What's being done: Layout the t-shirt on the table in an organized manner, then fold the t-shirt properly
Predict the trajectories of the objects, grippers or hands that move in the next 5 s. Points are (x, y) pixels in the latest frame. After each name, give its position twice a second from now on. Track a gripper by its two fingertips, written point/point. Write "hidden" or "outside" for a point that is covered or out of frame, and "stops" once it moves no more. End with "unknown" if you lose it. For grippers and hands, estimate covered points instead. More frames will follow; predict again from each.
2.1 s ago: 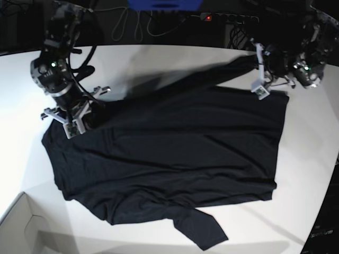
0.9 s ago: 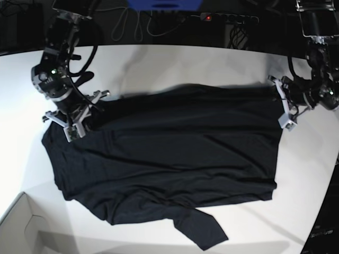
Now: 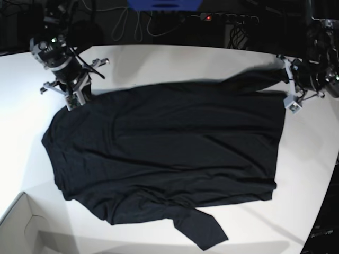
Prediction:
black long-sleeved t-shirt: (165, 148) (166, 146) (166, 146) (165, 145) (164, 137) (166, 136) stops
robot's left gripper: (282, 77)/(281, 77) (293, 64)/(292, 63) (280, 72)/(279, 71) (277, 71)/(277, 70) (276, 70)/(275, 69) (290, 67)/(289, 66) (293, 68)/(288, 64) (307, 87)/(286, 75) (278, 106)/(259, 101) (273, 130)/(253, 125) (251, 189)/(250, 189)
robot's right gripper: (90, 99)/(88, 99) (93, 88)/(92, 89) (109, 102)/(101, 105) (95, 95)/(89, 97) (83, 70)/(76, 72) (87, 71)/(80, 74) (89, 73)/(83, 76) (89, 77)/(82, 80) (87, 96)/(80, 98) (82, 105)/(81, 106) (82, 99)/(81, 100)

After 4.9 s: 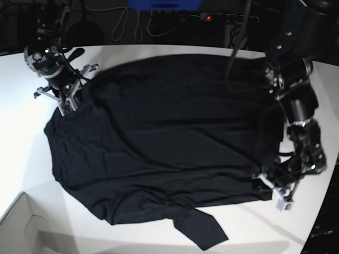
robot's left gripper: (264, 184)/(254, 183) (257, 181)/(257, 181) (259, 174)/(259, 174) (259, 174)/(258, 174) (258, 178)/(258, 178) (269, 206)/(269, 206) (306, 126)/(300, 128) (315, 55)/(304, 61) (306, 64)/(293, 68) (290, 62)/(284, 64) (292, 64)/(292, 65)
robot's right gripper: (82, 99)/(81, 99) (81, 99)/(81, 99) (75, 142)/(74, 143) (74, 133)/(73, 133) (65, 120)/(64, 120) (60, 121)/(59, 121) (59, 96)/(56, 97) (63, 88)/(57, 90) (63, 83)/(57, 84) (63, 83)/(57, 85) (89, 73)/(76, 78)

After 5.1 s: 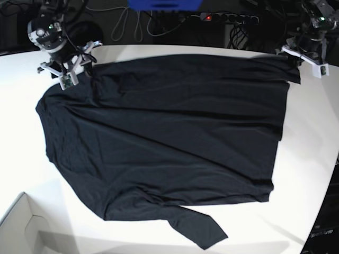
robot's left gripper: (292, 65)/(291, 65) (292, 62)/(292, 63) (293, 63)/(292, 63) (299, 62)/(298, 62) (308, 58)/(308, 58) (309, 59)/(309, 59) (312, 77)/(311, 77) (300, 81)/(299, 81) (311, 62)/(311, 62) (305, 72)/(304, 72) (297, 76)/(296, 76)
robot's right gripper: (90, 74)/(77, 79) (96, 70)/(83, 75) (89, 72)/(88, 72) (80, 72)/(79, 72) (71, 69)/(70, 69) (73, 61)/(72, 62) (74, 74)/(73, 75) (74, 86)/(73, 86) (72, 88)/(71, 88) stops

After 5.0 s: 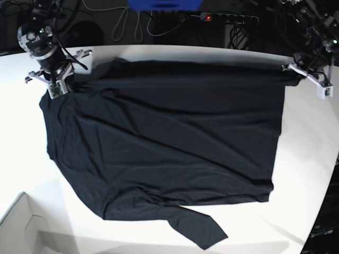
robot's left gripper: (297, 76)/(296, 76) (293, 81)/(293, 81) (292, 77)/(291, 77) (300, 68)/(285, 72) (301, 69)/(285, 72) (291, 75)/(273, 78) (280, 81)/(272, 83) (276, 81)/(275, 81) (284, 78)/(283, 78) (287, 77)/(286, 78) (298, 74)/(297, 74)
robot's right gripper: (72, 88)/(71, 88) (83, 89)/(81, 90) (78, 92)/(77, 93) (78, 92)/(77, 93) (67, 86)/(53, 91) (76, 73)/(62, 77) (76, 70)/(62, 74) (110, 65)/(96, 71) (124, 63)/(107, 69) (129, 59)/(126, 60) (134, 47)/(132, 48)

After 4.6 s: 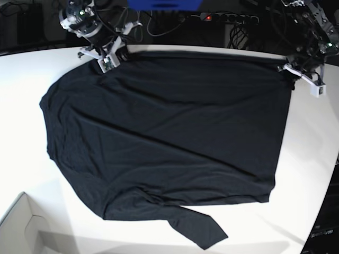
robot's left gripper: (288, 77)/(287, 77) (298, 74)/(297, 74) stops
robot's right gripper: (128, 57)/(126, 57) (135, 46)/(134, 46) (128, 40)/(116, 46) (107, 50)/(93, 56) (103, 66)/(96, 69) (99, 85)/(99, 85) (106, 89)/(96, 93) (121, 69)/(102, 76) (134, 58)/(116, 67) (144, 56)/(126, 64) (143, 49)/(142, 49)

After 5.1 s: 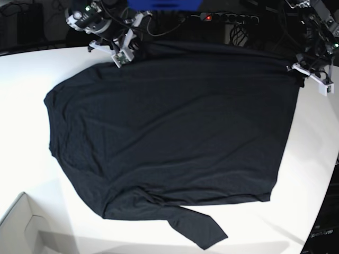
black long-sleeved t-shirt: (170, 130) (169, 131) (168, 136) (167, 140) (167, 143) (165, 147) (164, 149) stops
robot's left gripper: (298, 76)/(297, 76) (302, 80)/(301, 80) (302, 82)/(301, 82) (304, 95)/(303, 95) (302, 105)/(301, 105) (304, 121)/(303, 121) (293, 134)/(292, 134) (292, 138)/(291, 138) (290, 139)/(289, 139) (289, 143)/(287, 143) (291, 141)/(280, 144)
robot's right gripper: (139, 45)/(138, 46) (137, 49)/(135, 49) (137, 62)/(135, 63) (136, 82)/(135, 83) (137, 91)/(135, 91) (135, 103)/(133, 103) (136, 109)/(135, 110) (131, 122)/(129, 122) (134, 131)/(133, 132) (136, 128)/(130, 132) (107, 111)/(92, 119)

